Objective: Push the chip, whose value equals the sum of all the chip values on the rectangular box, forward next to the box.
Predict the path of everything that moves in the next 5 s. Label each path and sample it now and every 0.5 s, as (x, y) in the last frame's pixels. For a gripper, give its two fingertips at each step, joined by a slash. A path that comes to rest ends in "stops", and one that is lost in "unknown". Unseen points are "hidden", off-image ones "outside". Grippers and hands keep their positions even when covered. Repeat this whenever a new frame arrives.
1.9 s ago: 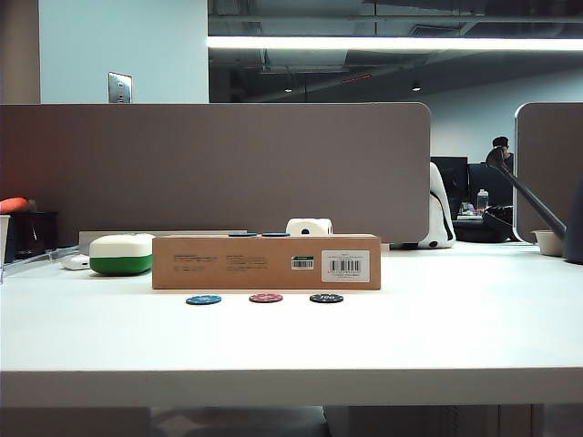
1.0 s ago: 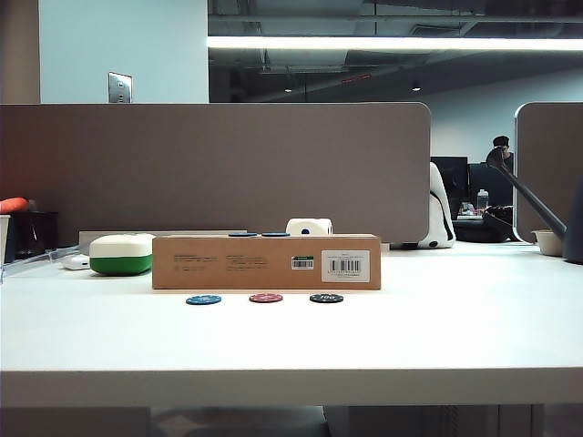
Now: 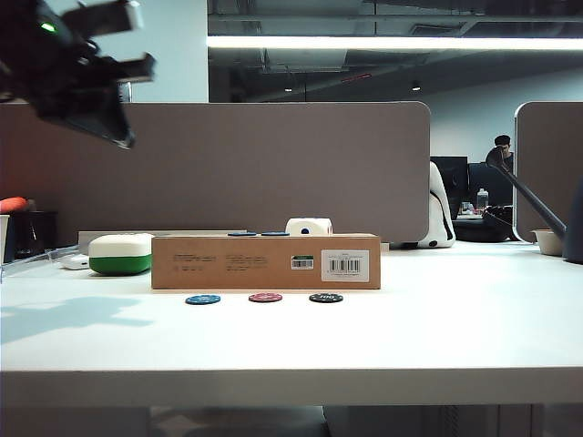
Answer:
robot's left gripper: (133, 146)/(133, 146) (169, 157)/(169, 157) (240, 147)/(240, 147) (237, 147)/(237, 147) (237, 147)/(237, 147) (227, 149)/(227, 149) (209, 152)/(209, 152) stops
robot's right gripper: outside outside outside outside outside outside outside (312, 220)/(314, 221) (325, 295)/(328, 296) (329, 302)/(332, 303) (329, 296)/(332, 297)

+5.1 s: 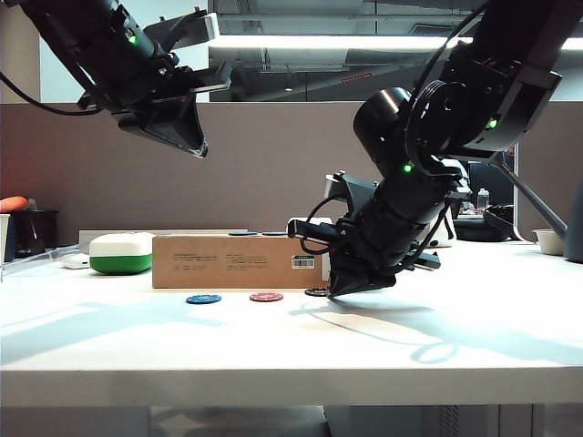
robot's left gripper: (208, 152)/(208, 152) (208, 152)/(208, 152) (208, 152)/(208, 152) (208, 153)/(208, 153) (208, 153)/(208, 153) (208, 153)/(208, 153) (194, 95)/(194, 95) outside outside outside outside
robot's right gripper: (329, 296)/(331, 296) (316, 299)/(318, 300) (301, 297)/(304, 298) (303, 294)/(306, 296) (338, 246)/(341, 247) (428, 81)/(431, 84) outside outside stops

